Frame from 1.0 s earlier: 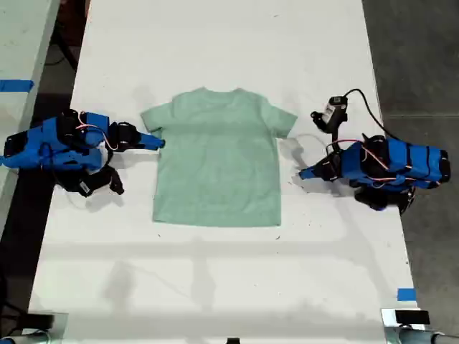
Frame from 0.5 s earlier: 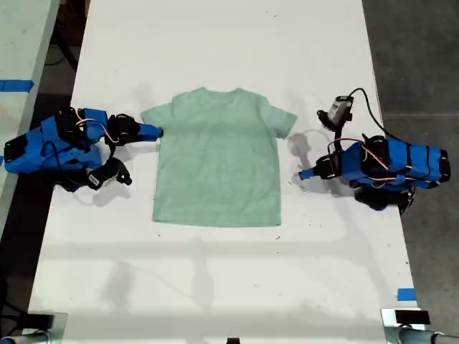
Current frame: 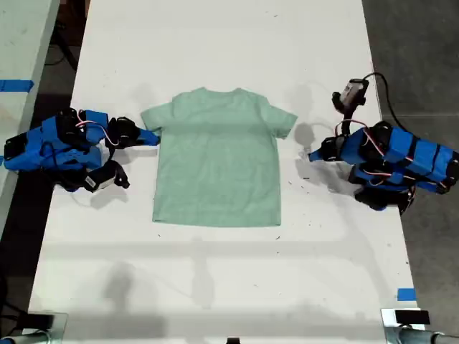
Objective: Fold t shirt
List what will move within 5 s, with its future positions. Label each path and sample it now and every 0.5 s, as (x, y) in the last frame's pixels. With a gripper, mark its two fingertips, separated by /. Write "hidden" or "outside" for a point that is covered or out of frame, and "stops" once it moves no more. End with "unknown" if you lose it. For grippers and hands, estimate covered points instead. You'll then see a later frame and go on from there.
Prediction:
robot's left gripper: (160, 142)/(160, 142) (160, 143)/(160, 143) (160, 144)/(160, 144) (160, 144)/(160, 144) (160, 145)/(160, 145) (160, 145)/(160, 145) (161, 132)/(161, 132) (159, 126)/(159, 126) stops
robot's right gripper: (313, 158)/(312, 158) (305, 117)/(287, 116) (292, 107)/(288, 106) (270, 91)/(268, 91) (236, 126)/(227, 127) (275, 110)/(268, 111) (295, 166)/(295, 166) (299, 157)/(299, 157) (301, 157)/(300, 157) (303, 159)/(302, 159) (304, 160)/(303, 160)

